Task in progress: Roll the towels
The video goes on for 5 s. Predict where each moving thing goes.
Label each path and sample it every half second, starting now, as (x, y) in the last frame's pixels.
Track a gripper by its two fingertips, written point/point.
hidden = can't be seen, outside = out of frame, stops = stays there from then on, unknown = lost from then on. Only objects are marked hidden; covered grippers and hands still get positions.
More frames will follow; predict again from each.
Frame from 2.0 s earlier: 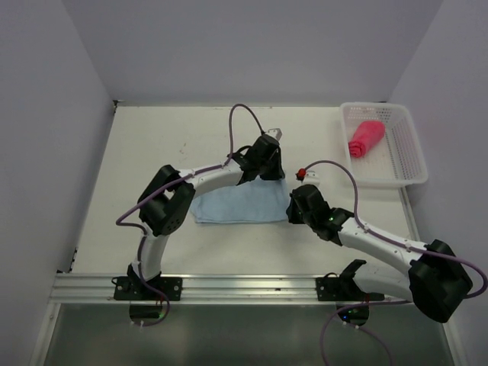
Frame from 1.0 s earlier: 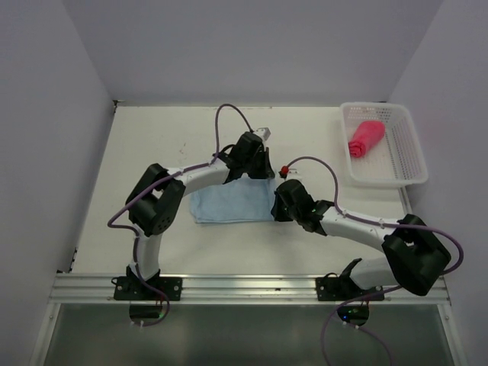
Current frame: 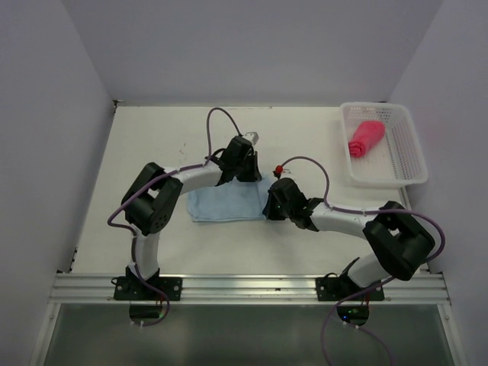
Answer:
robot's left gripper: (260, 178)/(260, 178) (257, 180)/(257, 180) (257, 181)/(257, 181) (257, 181)/(257, 181) (256, 181)/(256, 181) (254, 181)/(259, 181) (254, 175)/(260, 175) (257, 177)/(267, 176) (260, 183)/(274, 182) (265, 183)/(273, 183) (268, 185)/(268, 185)
robot's right gripper: (264, 212)/(264, 212) (259, 210)/(263, 210) (269, 202)/(279, 205) (264, 209)/(273, 213) (262, 209)/(266, 210) (273, 209)/(274, 209) stops

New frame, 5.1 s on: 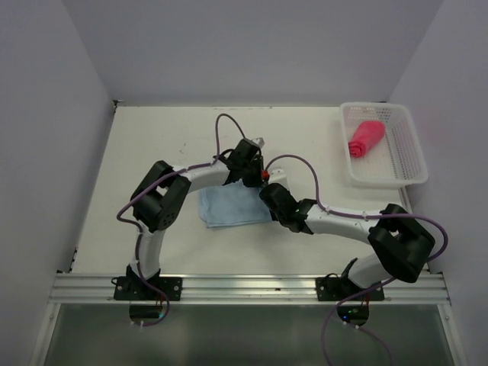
light blue towel: (237, 203) (234, 204) (232, 203) (231, 202) (228, 203) (224, 201) stops
robot's left gripper: (266, 185)/(266, 185) (262, 184)/(262, 184) (260, 182)/(260, 182) (255, 183)/(255, 183) (250, 184)/(250, 184) (245, 179)/(245, 179) (244, 179)/(244, 179) (244, 179)/(244, 179) (243, 180)/(243, 180) stops
robot's right gripper: (277, 207)/(277, 206) (273, 209)/(273, 209) (268, 209)/(268, 209) (263, 210)/(263, 210) (257, 213)/(261, 210) (252, 216)/(260, 210) (260, 197)/(271, 196) (258, 201)/(268, 203) (254, 205)/(265, 206) (252, 205)/(258, 206) (256, 206)/(258, 206)

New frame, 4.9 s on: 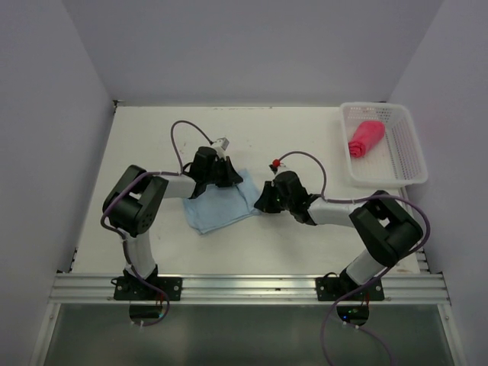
robot's left gripper: (241, 179)/(241, 179) (233, 175)/(239, 174) (232, 163)/(238, 162) (230, 169)/(235, 168) (229, 169)/(233, 168) (233, 167)/(237, 167) (237, 187)/(239, 187) (236, 192)/(237, 192) stops
robot's right gripper: (256, 206)/(257, 206) (256, 212)/(257, 211) (260, 212)/(261, 211) (255, 214)/(256, 213) (251, 213)/(253, 212) (247, 214)/(248, 212) (247, 213)/(248, 212) (246, 214)/(247, 212) (241, 216)/(249, 210) (246, 204)/(259, 201) (242, 210)/(253, 211)

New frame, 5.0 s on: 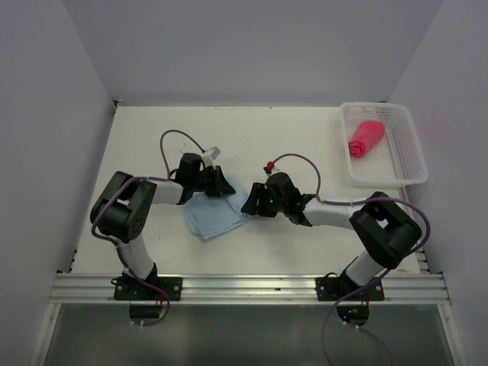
robot's left gripper: (233, 192)/(234, 192) (232, 191)/(233, 191) (227, 174)/(230, 174) (238, 175)/(239, 175) (239, 192)/(239, 192) (233, 198)/(233, 198) (233, 198)/(233, 198) (232, 198)/(232, 198) (232, 189)/(232, 189) (223, 184)/(223, 184) (214, 168)/(214, 168)
robot's right gripper: (242, 210)/(252, 211) (243, 211)/(244, 211) (251, 213)/(252, 212) (247, 215)/(248, 214) (243, 217)/(244, 216) (234, 223)/(245, 214) (243, 214)/(257, 212) (238, 220)/(244, 220) (245, 221)/(246, 220) (248, 228)/(249, 227) (247, 223)/(248, 222)

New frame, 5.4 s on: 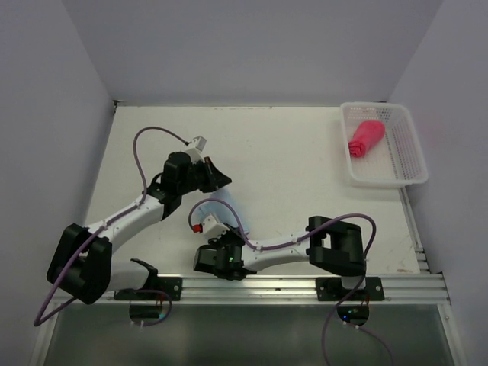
light blue towel: (222, 217) (222, 219) (217, 222) (214, 226) (213, 228) (212, 230) (212, 234) (222, 231) (227, 233) stops
robot's left gripper: (230, 180)/(230, 180) (230, 204)/(230, 204) (220, 209)/(220, 209) (216, 214)/(216, 214) (215, 216)/(215, 216) (212, 212)/(212, 212) (204, 188)/(204, 188) (201, 183)/(201, 183) (220, 201)/(220, 201) (217, 218)/(217, 218) (215, 219)/(215, 219)
robot's right gripper: (238, 228)/(239, 227) (236, 229)/(237, 227) (229, 232)/(239, 223) (233, 219)/(250, 216) (221, 230)/(234, 231) (222, 236)/(224, 236) (227, 241)/(230, 239) (235, 242)/(237, 240) (233, 243)/(235, 241) (229, 246)/(238, 238) (222, 232)/(245, 218)

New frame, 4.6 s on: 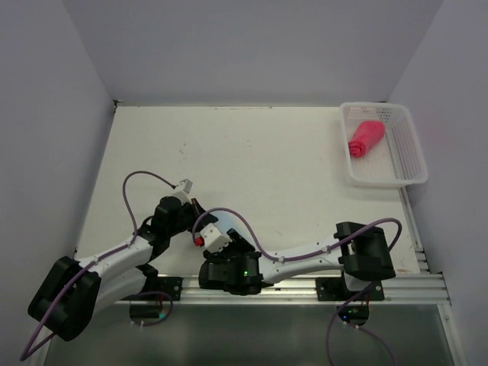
light blue towel: (231, 233) (228, 233) (227, 233) (226, 235) (229, 229) (257, 196) (316, 145) (363, 123) (386, 133) (382, 146) (380, 157)
robot's left gripper: (216, 218)/(216, 218) (214, 219)/(214, 219) (213, 220)/(213, 220) (212, 220)/(212, 220) (206, 204)/(206, 204) (190, 149)/(190, 149) (193, 159)/(193, 159) (196, 163)/(196, 163) (198, 166)/(198, 166) (200, 167)/(200, 167) (202, 168)/(202, 168)
robot's right gripper: (225, 247)/(239, 235) (222, 233)/(245, 220) (222, 248)/(243, 237) (224, 252)/(235, 244) (236, 243)/(244, 238) (260, 211)/(267, 207) (305, 149)/(314, 148) (374, 137)/(383, 140) (382, 147)/(389, 151) (369, 160)/(375, 165) (372, 165)/(379, 172)

